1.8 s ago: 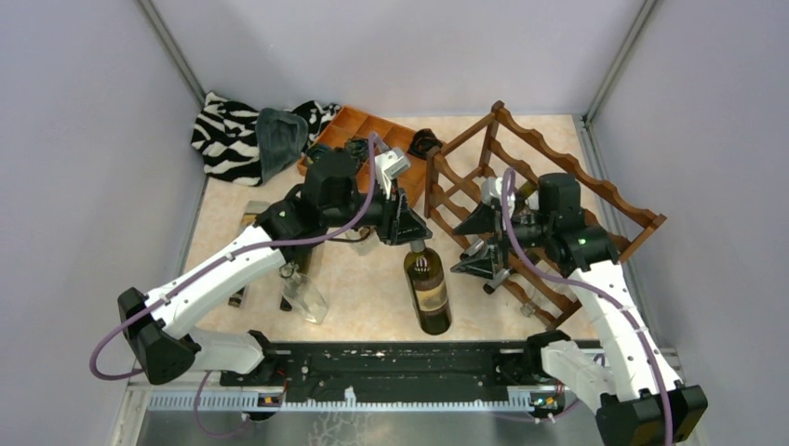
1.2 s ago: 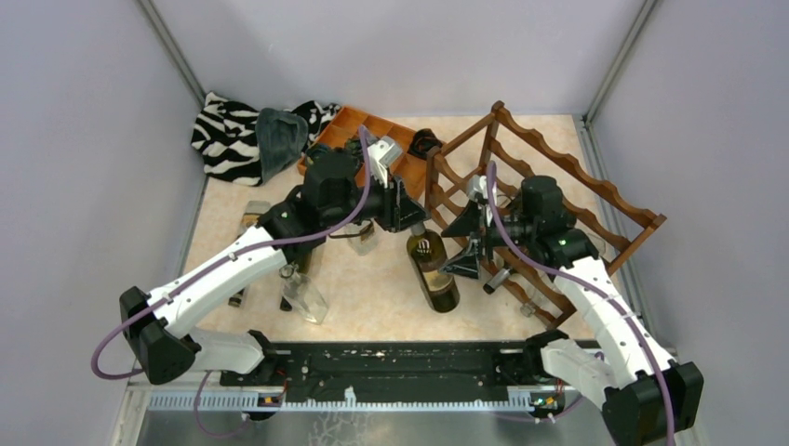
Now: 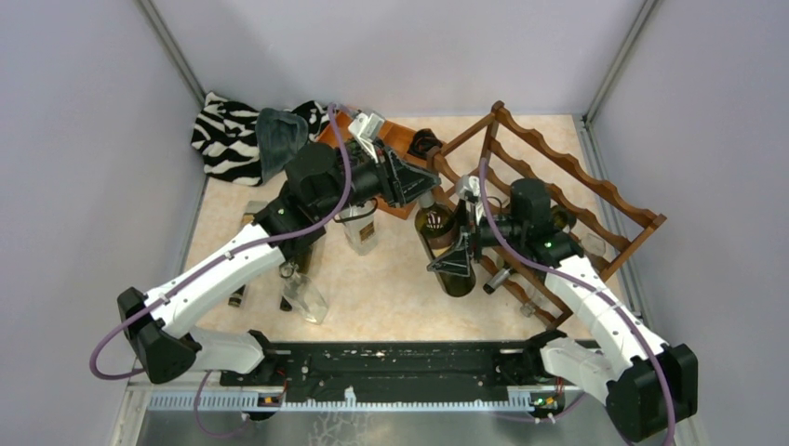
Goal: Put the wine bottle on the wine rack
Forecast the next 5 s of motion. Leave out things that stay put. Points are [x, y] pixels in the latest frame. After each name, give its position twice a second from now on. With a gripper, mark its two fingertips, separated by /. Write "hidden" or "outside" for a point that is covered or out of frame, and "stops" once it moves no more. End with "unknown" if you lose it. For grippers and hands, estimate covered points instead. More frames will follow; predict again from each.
dark green wine bottle: [444, 244] [445, 254] [444, 284] [439, 303] [435, 305] [432, 305] [429, 304] [429, 304] [428, 304] [428, 302] [431, 292]
robot's left gripper: [432, 173]/[439, 178] [396, 194]/[414, 212] [366, 256]/[378, 270] [379, 284]/[391, 288] [389, 317]/[403, 319] [400, 326]/[410, 326] stops
robot's right gripper: [427, 264]/[429, 240] [435, 280]/[434, 254] [451, 310]/[439, 277] [457, 310]/[439, 279] [452, 306]/[434, 276] [446, 304]/[429, 274] [446, 304]/[429, 274] [447, 305]/[430, 275] [444, 309]/[427, 279] [440, 311]/[423, 274] [448, 306]/[430, 262]

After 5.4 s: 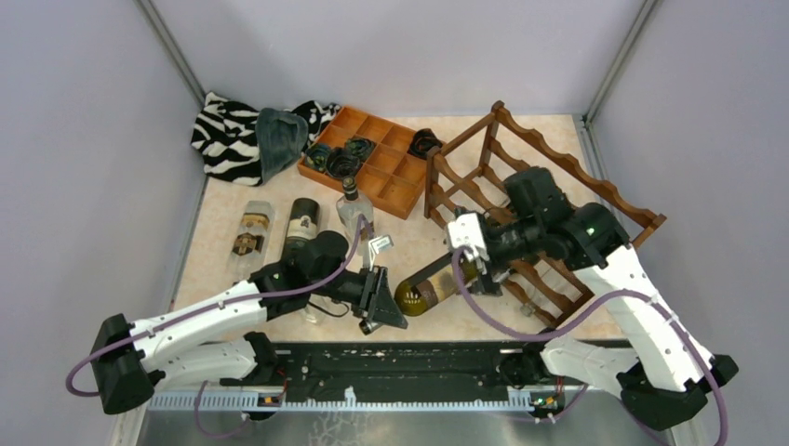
dark green wine bottle: [433, 285] [435, 275] [435, 273] [435, 273] [435, 274] [434, 276] [433, 274] [433, 263] [437, 255] [445, 244] [453, 234]
robot's left gripper: [402, 324]/[407, 325] [403, 314]/[408, 317] [398, 314]/[404, 318] [399, 310]/[406, 315] [398, 310]/[405, 315] [398, 314]/[406, 320] [395, 308]/[403, 314] [398, 295]/[407, 302] [398, 290]/[407, 297] [400, 284]/[408, 291] [411, 273]/[419, 280]
robot's right gripper: [456, 291]/[445, 243] [471, 210]/[493, 177] [480, 204]/[496, 188] [483, 204]/[484, 202] [488, 208]/[490, 206] [492, 214]/[494, 212] stops

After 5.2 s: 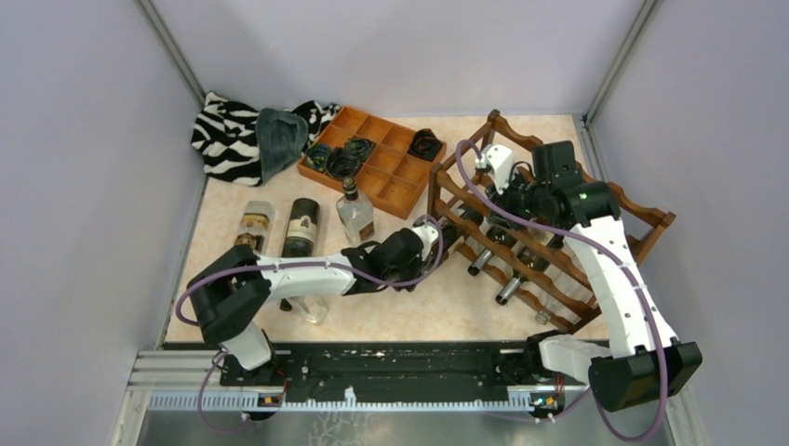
dark green wine bottle: [456, 229] [462, 221] [467, 213] [470, 210] [473, 207] stops
robot's left gripper: [413, 270]/[422, 277] [421, 263]/[429, 269] [427, 253]/[436, 259] [434, 249]/[443, 254] [438, 249]/[447, 253] [446, 246]/[454, 250] [455, 248]/[464, 251] [460, 247]/[467, 250] [456, 248]/[464, 250] [450, 247]/[459, 250] [447, 247]/[458, 250]

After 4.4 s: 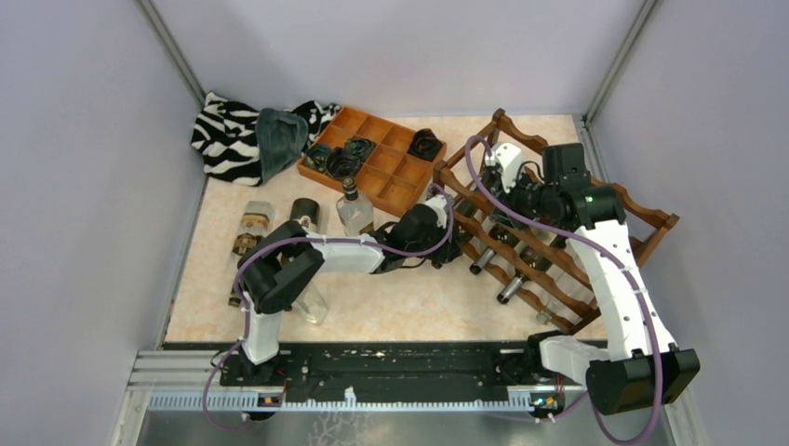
robot's left gripper: [451, 247]/[460, 250] [448, 247]/[458, 250] [444, 246]/[464, 253] [437, 250]/[459, 258] [431, 255]/[452, 262] [424, 245]/[445, 253] [423, 256]/[440, 262] [432, 258]/[439, 261] stops

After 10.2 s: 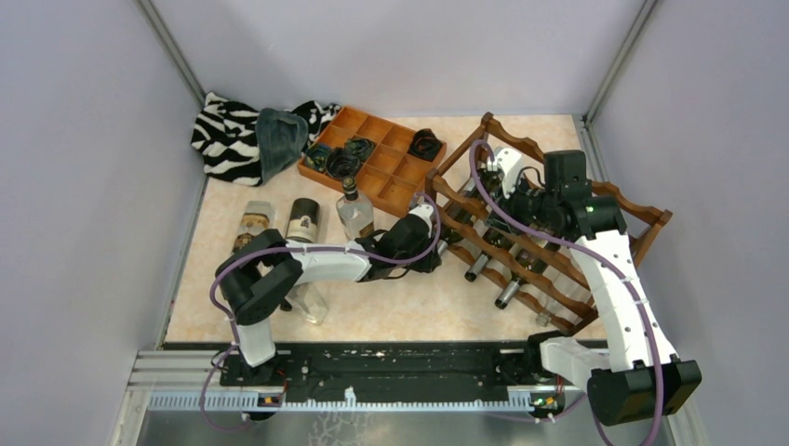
robot's left gripper: [428, 257]/[437, 259] [428, 254]/[436, 257] [430, 253]/[438, 256] [428, 252]/[436, 256] [432, 253]/[440, 256] [437, 253]/[446, 255] [443, 249]/[451, 250] [444, 248]/[451, 249] [440, 246]/[451, 247] [424, 249]/[446, 251] [423, 268]/[446, 278]
robot's right gripper: [487, 219]/[489, 217] [487, 219]/[489, 217] [487, 219]/[489, 217] [487, 219]/[489, 217] [487, 219]/[489, 217] [487, 219]/[489, 216] [487, 219]/[489, 216] [487, 218]/[489, 216] [488, 216]/[490, 214] [489, 216]/[490, 214] [475, 234]/[494, 208]

